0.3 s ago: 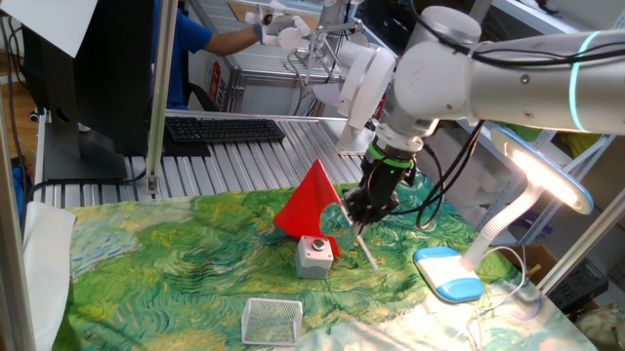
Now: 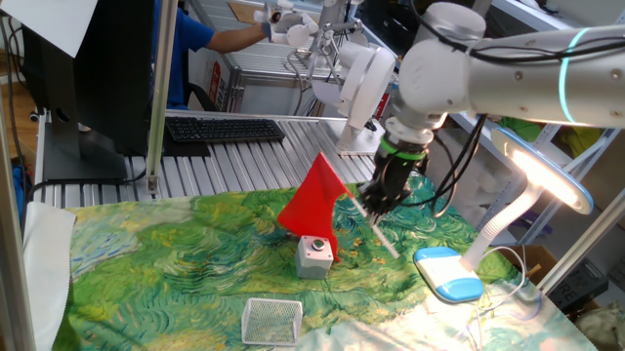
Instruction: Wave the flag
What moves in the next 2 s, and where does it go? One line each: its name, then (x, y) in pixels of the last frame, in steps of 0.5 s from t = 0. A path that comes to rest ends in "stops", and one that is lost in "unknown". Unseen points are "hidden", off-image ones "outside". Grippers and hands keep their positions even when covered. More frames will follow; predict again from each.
red flag with white pole: (320, 204) (323, 202) (320, 237) stops

